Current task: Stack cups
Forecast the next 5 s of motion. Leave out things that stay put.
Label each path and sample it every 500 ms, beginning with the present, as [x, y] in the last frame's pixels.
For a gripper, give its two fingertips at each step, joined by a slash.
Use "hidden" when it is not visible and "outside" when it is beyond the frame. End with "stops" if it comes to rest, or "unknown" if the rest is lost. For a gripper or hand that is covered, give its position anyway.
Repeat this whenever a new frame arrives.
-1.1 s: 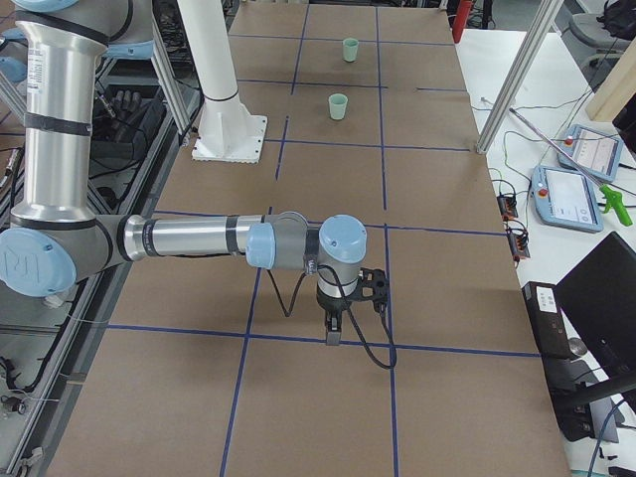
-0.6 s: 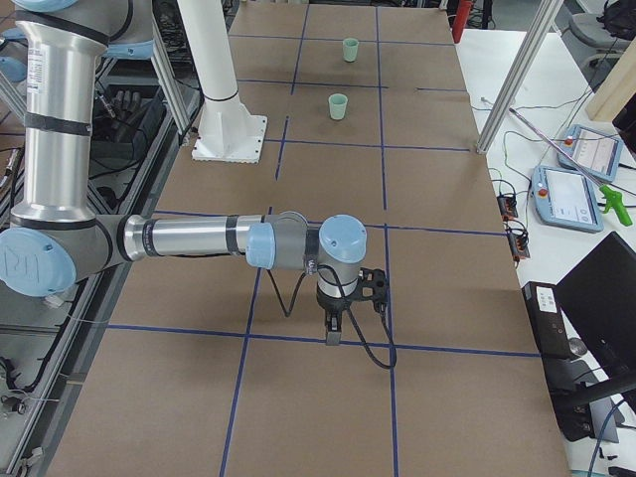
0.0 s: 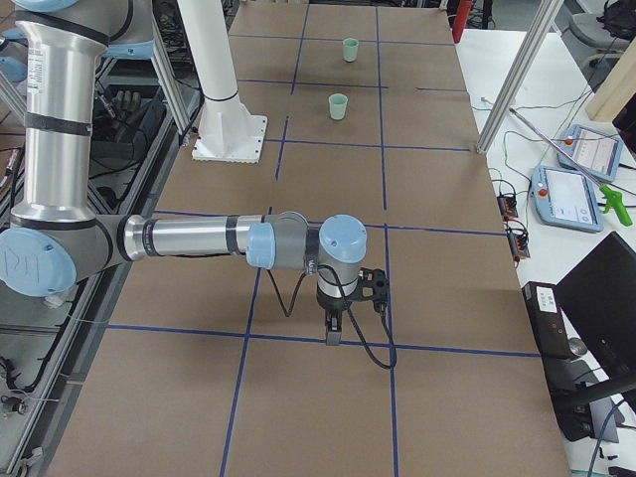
pale green cup: [350, 50] [350, 50] [350, 50] [350, 50] [350, 50] [350, 52] [353, 58] [355, 64] [348, 77] [342, 88] [341, 93]
right gripper: outside outside outside [352, 40]/[352, 37] [351, 42]/[351, 40] [350, 45]/[350, 43] [352, 51]/[352, 49] [353, 57]/[353, 55] [346, 69]/[346, 67] [342, 76]/[342, 73] [345, 71]/[345, 68]

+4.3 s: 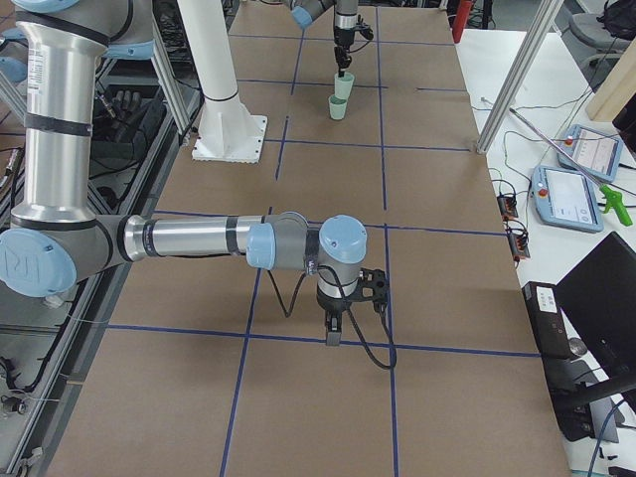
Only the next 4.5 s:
pale green cup: [343, 85] [341, 91] [340, 97] [338, 102] stops
right gripper: [341, 78]/[341, 76] [344, 73]/[344, 70] [347, 68]/[347, 65] [351, 64]/[351, 60] [353, 26]/[353, 23] outside outside outside outside outside

